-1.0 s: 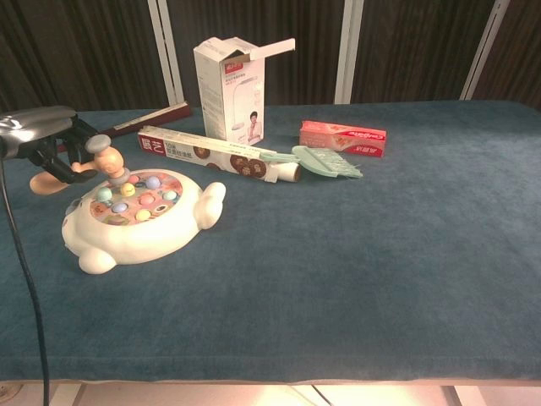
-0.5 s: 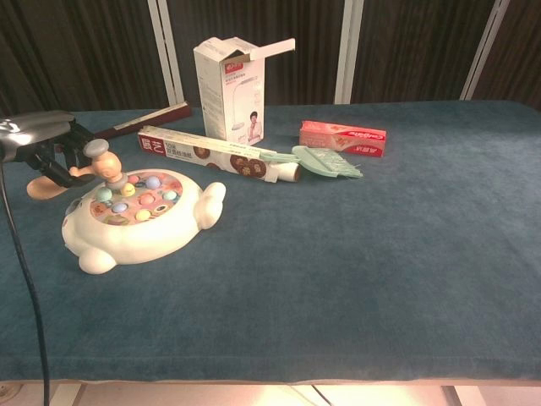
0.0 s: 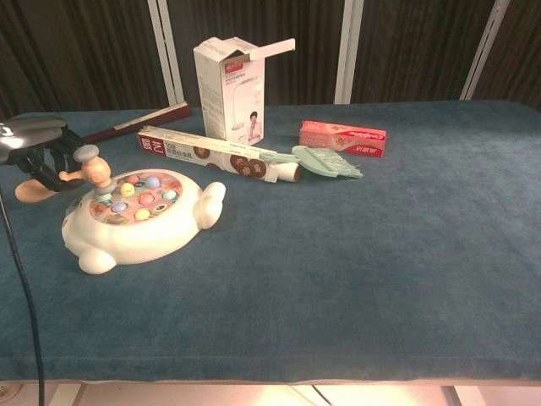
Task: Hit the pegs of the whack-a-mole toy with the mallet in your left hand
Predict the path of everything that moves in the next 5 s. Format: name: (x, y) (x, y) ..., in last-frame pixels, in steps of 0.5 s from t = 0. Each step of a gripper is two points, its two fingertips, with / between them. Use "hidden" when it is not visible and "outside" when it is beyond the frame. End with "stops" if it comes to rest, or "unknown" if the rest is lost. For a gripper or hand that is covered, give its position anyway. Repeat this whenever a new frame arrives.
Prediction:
peach toy mallet with grey ends: (73, 176) (81, 177) (100, 170) (99, 171) (96, 178) (110, 161) (121, 162) (123, 169) (102, 148) (42, 142) (5, 187)
black robot gripper: (82, 182)/(74, 171) (89, 184)/(81, 172) (109, 176)/(101, 164) (107, 178)/(100, 165) (106, 184)/(98, 173) (118, 167)/(111, 155) (131, 167)/(124, 155) (134, 175)/(127, 163) (112, 154)/(105, 142) (54, 149)/(46, 137) (16, 194)/(10, 180)

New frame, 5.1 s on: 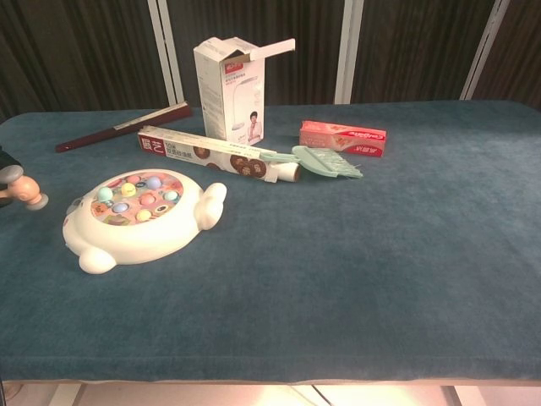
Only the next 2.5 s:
peach toy mallet with grey ends: (2, 195) (0, 211) (0, 217) stops
black robot gripper: (12, 201)/(7, 188) (8, 217)/(5, 203) (8, 225)/(24, 205) (11, 221)/(26, 203) (17, 221)/(30, 202) (23, 224)/(34, 204)

